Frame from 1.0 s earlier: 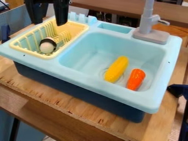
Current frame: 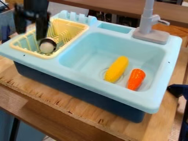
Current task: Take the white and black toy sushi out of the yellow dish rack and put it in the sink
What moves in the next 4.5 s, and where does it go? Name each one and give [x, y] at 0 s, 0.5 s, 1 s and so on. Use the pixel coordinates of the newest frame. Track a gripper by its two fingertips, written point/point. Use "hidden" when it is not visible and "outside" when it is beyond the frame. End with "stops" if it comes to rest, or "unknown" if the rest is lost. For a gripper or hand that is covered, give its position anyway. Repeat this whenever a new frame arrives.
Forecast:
white and black toy sushi: [48, 46] [48, 46] [48, 46] [44, 44] [43, 36] [43, 27] [61, 18] [78, 43] [89, 52] [92, 53]
black robot gripper: [21, 33]/[41, 40] [38, 44]/[56, 49] [43, 44]/[61, 49] [38, 41]/[56, 48] [37, 33]/[52, 39] [36, 24]/[49, 29] [55, 15]/[66, 19] [71, 41]/[81, 44] [83, 49]/[92, 52] [86, 51]/[94, 55]

